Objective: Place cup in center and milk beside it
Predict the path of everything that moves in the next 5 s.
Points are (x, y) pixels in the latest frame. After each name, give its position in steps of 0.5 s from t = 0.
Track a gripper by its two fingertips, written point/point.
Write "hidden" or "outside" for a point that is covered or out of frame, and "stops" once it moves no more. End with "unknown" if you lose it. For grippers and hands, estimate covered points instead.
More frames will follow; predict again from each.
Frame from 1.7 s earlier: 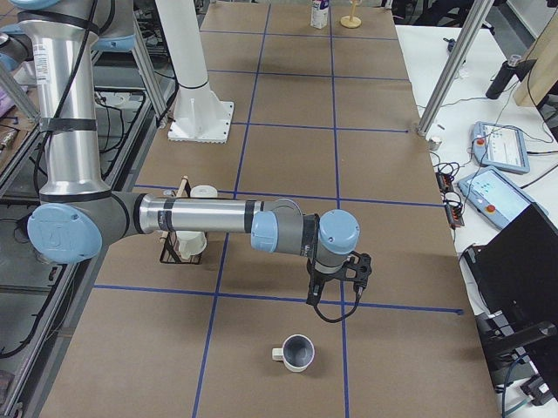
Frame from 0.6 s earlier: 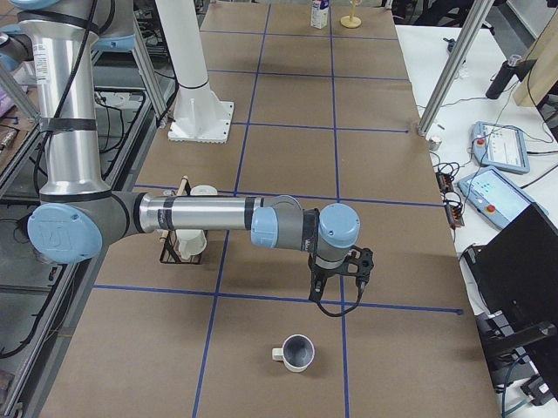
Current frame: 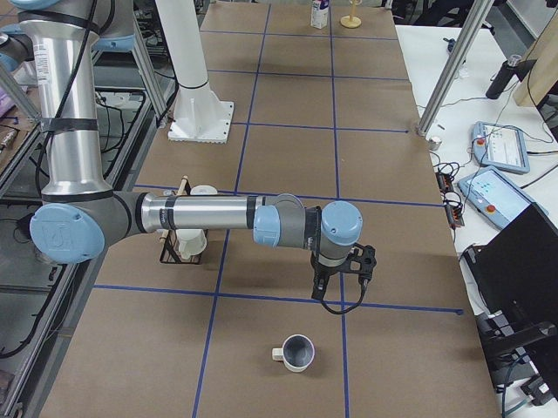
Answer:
right gripper: (317, 300)/(318, 293) (320, 301)/(321, 291) (322, 302)/(323, 288) (320, 312)/(322, 296) (314, 333)/(316, 317) (307, 354)/(311, 337) (302, 366)/(306, 349) (299, 364)/(302, 350) (296, 362)/(299, 351) (296, 361)/(298, 354) (315, 346)/(317, 341)

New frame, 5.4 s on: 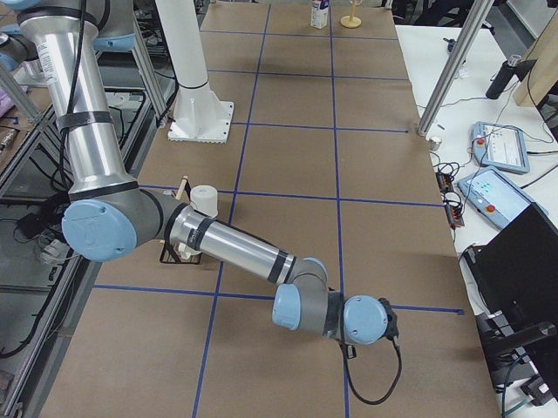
white mug with dark interior: hidden (380, 192) (375, 168) (366, 136) (357, 131) (347, 127) (342, 126) (339, 126) (336, 126) hidden hidden
right gripper: (337, 330)/(338, 325) (372, 230)/(371, 226) (380, 165)/(378, 162) (370, 131)/(368, 129) (361, 127)/(358, 125) (351, 122)/(347, 121) (345, 119)/(341, 118) (342, 118)/(336, 116) (339, 117)/(332, 114) (351, 152)/(346, 149) (360, 183)/(357, 179)

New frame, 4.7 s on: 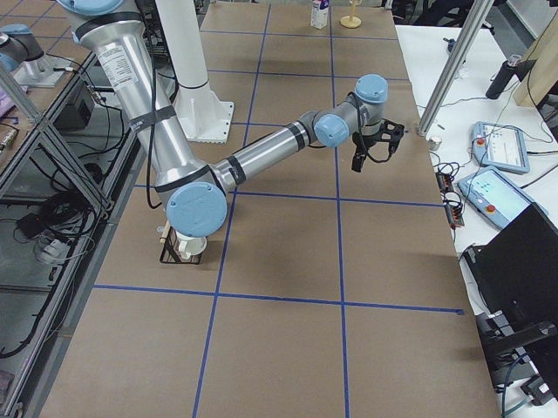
right gripper: (357, 172)/(354, 168) (363, 193)/(360, 190) (362, 201)/(360, 197) (361, 206)/(359, 202) stops

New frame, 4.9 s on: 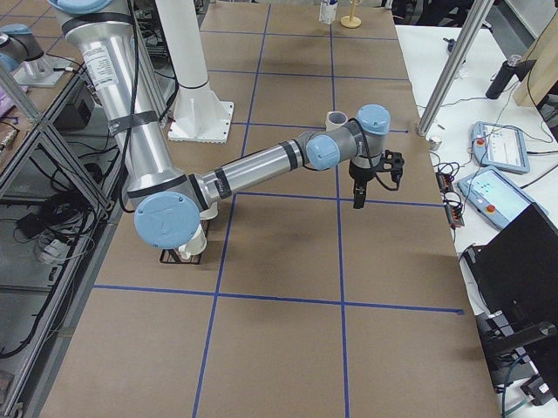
blue and white milk carton: (328, 8) (335, 17) (342, 26) (341, 51) (338, 80) (335, 96) (332, 99) stops
right gripper: (359, 208)/(357, 205) (359, 209)/(357, 205) (358, 209)/(357, 205) (358, 209)/(356, 205) (357, 208)/(355, 205) (357, 208)/(355, 205) (357, 208)/(355, 205) (357, 208)/(355, 205) (355, 211)/(353, 207) (350, 225)/(349, 221) (344, 246)/(344, 241)
left gripper: outside outside (346, 13)/(348, 10) (343, 35)/(345, 32) (339, 64)/(342, 61) (336, 79)/(339, 75) (334, 82)/(337, 77) (331, 84)/(336, 79) (337, 76)/(340, 72) (336, 55)/(339, 53) (329, 33)/(331, 31)

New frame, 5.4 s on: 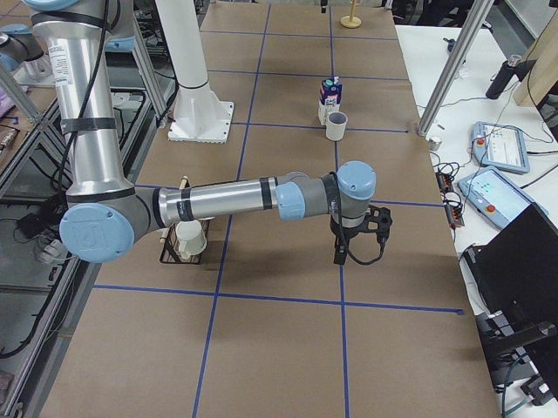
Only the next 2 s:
right gripper: (339, 264)/(339, 259) (321, 288)/(322, 283) (317, 291)/(318, 286) (314, 292)/(315, 286) (312, 293)/(313, 286)

